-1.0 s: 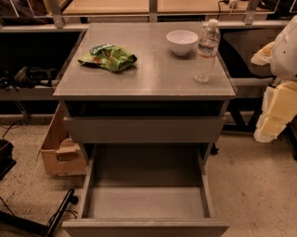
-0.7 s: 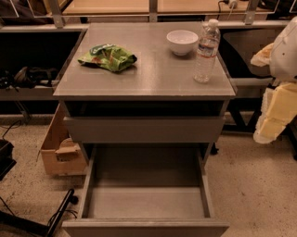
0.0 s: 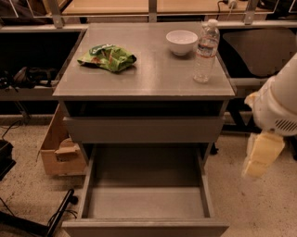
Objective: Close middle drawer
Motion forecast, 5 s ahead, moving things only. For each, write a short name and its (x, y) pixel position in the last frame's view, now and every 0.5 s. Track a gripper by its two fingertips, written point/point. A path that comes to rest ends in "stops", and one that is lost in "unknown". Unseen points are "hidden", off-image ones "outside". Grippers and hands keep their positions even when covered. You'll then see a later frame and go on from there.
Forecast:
robot gripper: (245, 173)/(252, 178) (232, 202)/(239, 206) (224, 223)/(231, 225) (219, 235)/(226, 235) outside outside outside outside outside outside outside

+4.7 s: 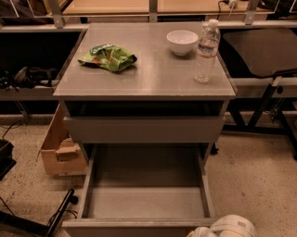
gray drawer: (146, 193) (146, 189) (146, 182) (146, 173) (146, 164) (146, 155) (146, 152) stops
robot gripper: outside (176, 225)/(181, 230) (173, 215)/(177, 219) (168, 199)/(172, 204) (163, 184)/(168, 188) (161, 170)/(165, 173) (160, 164)/(164, 167) (159, 163)/(164, 166) (160, 171)/(164, 175) (166, 181)/(170, 185) (183, 187)/(187, 192)

